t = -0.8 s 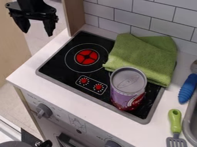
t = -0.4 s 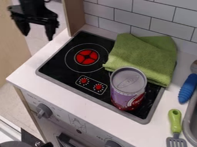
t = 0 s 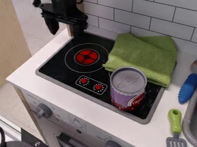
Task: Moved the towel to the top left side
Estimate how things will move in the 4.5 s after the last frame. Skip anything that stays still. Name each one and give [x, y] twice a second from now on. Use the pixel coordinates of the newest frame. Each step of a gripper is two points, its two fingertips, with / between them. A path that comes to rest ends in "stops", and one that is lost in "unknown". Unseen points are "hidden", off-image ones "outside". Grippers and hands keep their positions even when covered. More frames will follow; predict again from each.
green folded towel: [143, 57] [143, 57] [143, 57] [143, 57] [143, 57] [125, 54] [110, 50] [98, 48] [95, 48] [95, 48]
black robot gripper: [54, 34]/[77, 39] [89, 42]/[99, 44] [118, 49]/[122, 50] [136, 56]/[140, 57] [136, 60]/[140, 60] [117, 57]/[121, 58] [102, 52]/[106, 53] [90, 50]/[94, 51] [81, 37]/[88, 37] [63, 29]/[82, 30]

